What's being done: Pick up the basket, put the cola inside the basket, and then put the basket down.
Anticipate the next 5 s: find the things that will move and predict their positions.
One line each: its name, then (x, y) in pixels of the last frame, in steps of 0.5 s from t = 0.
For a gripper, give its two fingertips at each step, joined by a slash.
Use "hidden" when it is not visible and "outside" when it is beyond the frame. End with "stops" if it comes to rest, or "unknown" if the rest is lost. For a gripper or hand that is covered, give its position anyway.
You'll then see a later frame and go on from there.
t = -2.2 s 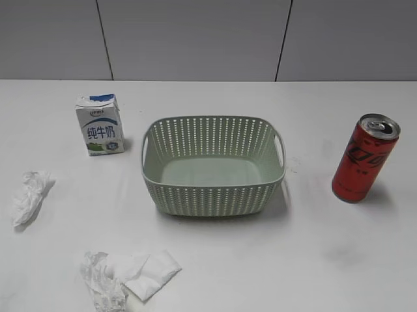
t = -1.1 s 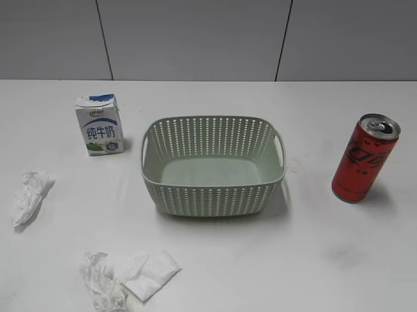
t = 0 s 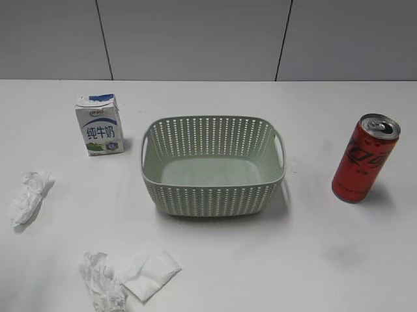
green plastic basket: (214, 166) (214, 166) (214, 166) (214, 166) (214, 155) (213, 134) (212, 142) (209, 162) (204, 177) stops
robot's left gripper: outside outside/(25, 92) (99, 118)/(136, 121) (125, 155)/(159, 157) (144, 161)/(151, 161) (145, 143)/(145, 143) (138, 119)/(138, 119) (136, 163)/(136, 163) (134, 169)/(134, 169) stops
robot's right gripper: outside outside outside outside outside outside outside outside (377, 123)/(413, 123) (384, 112)/outside outside

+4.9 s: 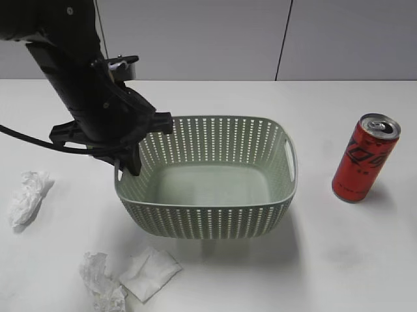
green plastic basket: (206, 177) (208, 177) (207, 179) (206, 179) (205, 179) (204, 177) (204, 173) (204, 173) (203, 173) (201, 175) (197, 179)
red cola can: (366, 158) (366, 158) (366, 158) (366, 158) (366, 158) (366, 158) (366, 158) (364, 156) (365, 144) (340, 92) (259, 110)
robot's right gripper: outside outside outside outside outside (399, 92)/outside (365, 129)/(403, 124) (355, 144)/(391, 135) (364, 143)/(394, 135) (340, 66)/(372, 49) (237, 102)/(264, 77)

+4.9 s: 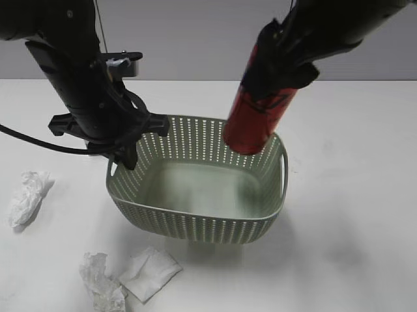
green plastic basket: (198, 179) (195, 181) (194, 182) (198, 182) (199, 185) (209, 170) (223, 163) (227, 169) stops
red cola can: (263, 99) (245, 145) (237, 165) (240, 159) (241, 161) (247, 144) (255, 137) (256, 146) stops
robot's left gripper: (131, 164)/(131, 164) (129, 165)/(129, 165) (128, 165)/(128, 165) (131, 166)/(131, 166) (132, 169)/(132, 169) (138, 164)/(138, 164) (160, 159)/(160, 159) (163, 167)/(163, 167) (153, 164)/(178, 161) (101, 123)/(146, 118) outside
robot's right gripper: (255, 87)/(283, 62) (223, 157)/(246, 133) (217, 140)/(244, 111) (272, 18)/(309, 3) (408, 20)/outside outside outside stops

